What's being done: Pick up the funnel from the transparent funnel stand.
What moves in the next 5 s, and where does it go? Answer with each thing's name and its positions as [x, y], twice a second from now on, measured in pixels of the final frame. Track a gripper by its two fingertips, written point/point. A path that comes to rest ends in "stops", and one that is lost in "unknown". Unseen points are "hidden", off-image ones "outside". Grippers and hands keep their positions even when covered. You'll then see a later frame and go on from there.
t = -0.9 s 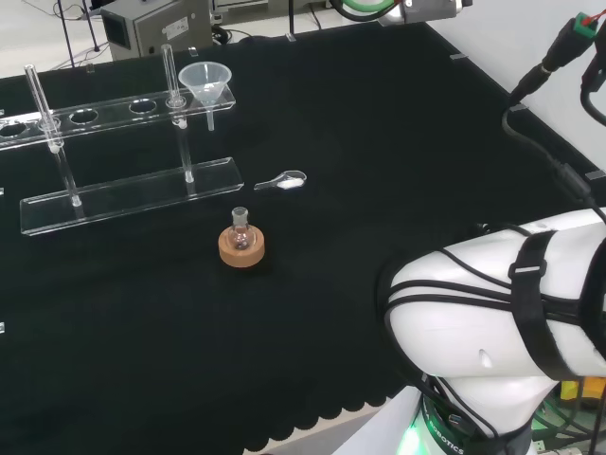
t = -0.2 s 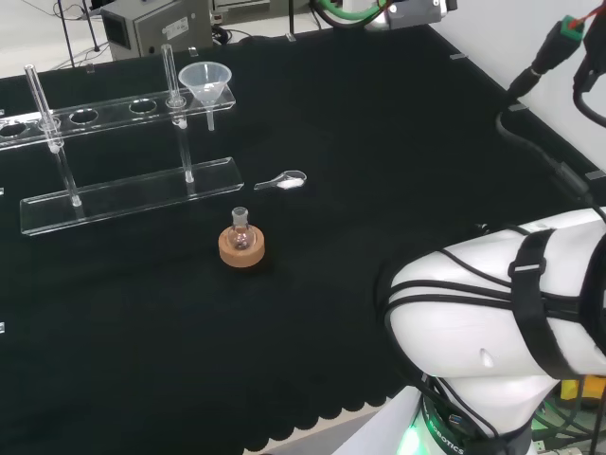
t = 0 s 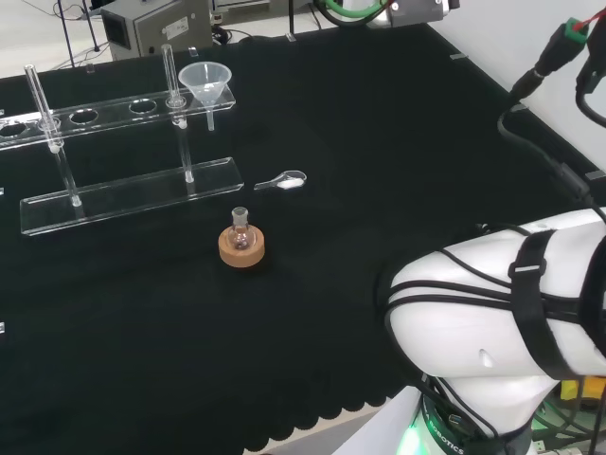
robot gripper: outside outside outside outside [180, 51]/[175, 38] [183, 66]/[182, 46] [191, 80]/[192, 56] [190, 86]/[193, 62] [190, 91]/[193, 67] stops

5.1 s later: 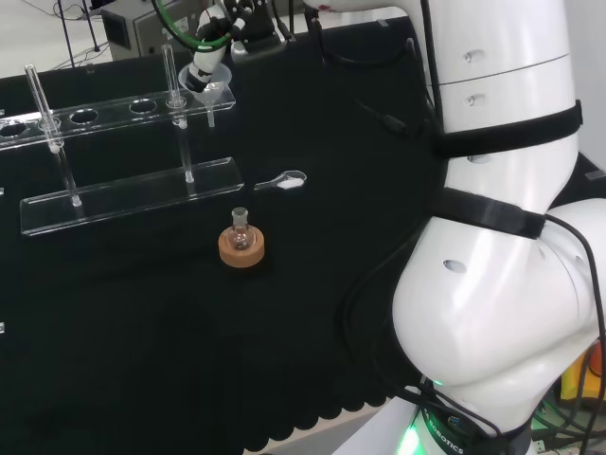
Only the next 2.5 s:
robot gripper: [193, 90]/[195, 66] [192, 95]/[194, 71] [191, 100]/[193, 75] [190, 104]/[192, 79] [196, 109]/[195, 83] [205, 116]/[199, 89]

